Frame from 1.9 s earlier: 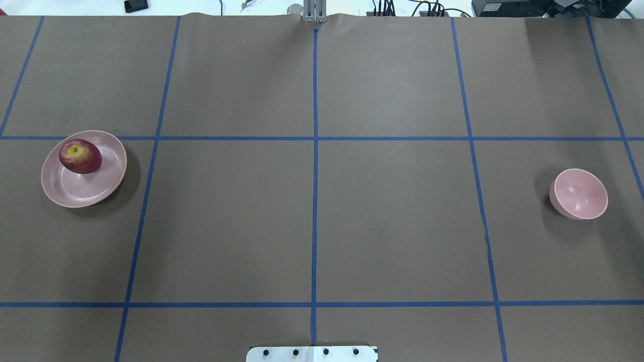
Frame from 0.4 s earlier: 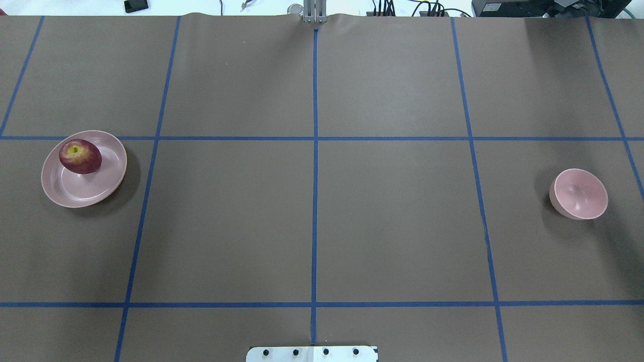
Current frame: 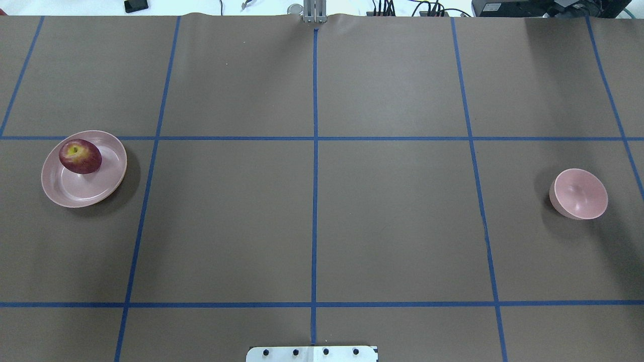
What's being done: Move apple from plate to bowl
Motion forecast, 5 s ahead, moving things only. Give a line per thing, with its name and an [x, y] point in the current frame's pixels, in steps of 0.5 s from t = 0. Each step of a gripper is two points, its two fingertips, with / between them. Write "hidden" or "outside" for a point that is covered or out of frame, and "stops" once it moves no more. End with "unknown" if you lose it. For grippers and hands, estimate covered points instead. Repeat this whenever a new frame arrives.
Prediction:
small pink bowl: [579, 194] [579, 194] [579, 194] [579, 194] [575, 191] [559, 176] [524, 156] [437, 143] [369, 154] [346, 169] [324, 184]
robot's right gripper: outside [586, 150]/[619, 146] [587, 184]/[618, 180] [588, 196]/[613, 192] [588, 198]/[601, 196] [584, 190]/[585, 189] [541, 154]/[542, 154] [454, 147]/[455, 147] [370, 166]/[372, 167] [340, 193]/[341, 193] [335, 199]/[337, 199]

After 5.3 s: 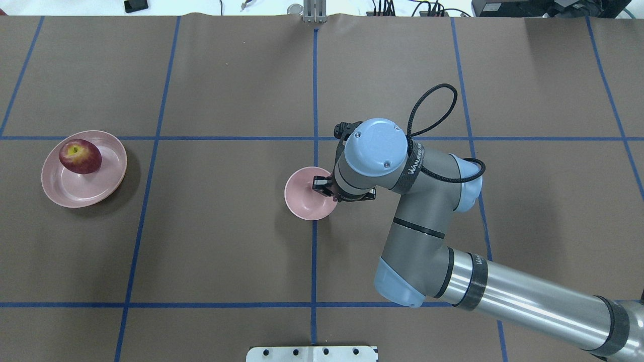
robot's left gripper: outside outside outside outside outside/[3, 106] [22, 111]/[63, 116] [46, 123]/[83, 129] [53, 129]/[87, 137] [56, 138]/[90, 146] [59, 145]/[92, 153] [59, 149]/[92, 157]
robot's right gripper: [333, 199]/[335, 200] [333, 200]/[336, 200] [324, 179]/[358, 185] [390, 118]/[429, 122] [521, 92]/[558, 88] outside outside stops

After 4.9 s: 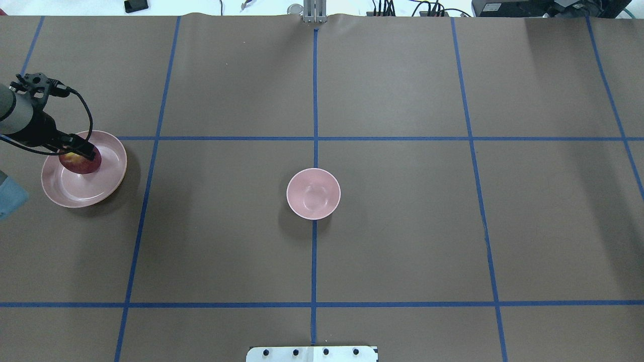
red apple: [80, 157] [78, 157] [78, 157] [86, 152] [121, 147] [217, 162] [292, 176] [310, 186] [312, 188] stops
robot's left gripper: [59, 148]/[92, 156] [60, 151]/[94, 159] [62, 152]/[94, 160] [71, 150]/[99, 157] [104, 141]/[136, 144] [207, 162]/[243, 161] [280, 175]/[315, 172] [295, 187]/[328, 184] [296, 188]/[328, 185] [295, 186]/[326, 183] [291, 184]/[329, 180]

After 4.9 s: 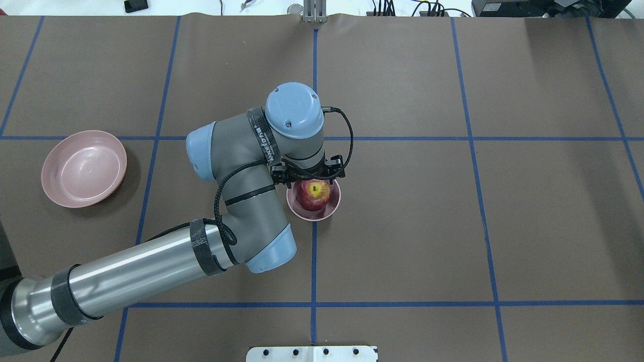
robot's left gripper: [292, 184]/[328, 181] [291, 180]/[329, 177] [240, 169]/[280, 169] [130, 130]/[171, 137] outside/[35, 116] outside outside outside stops

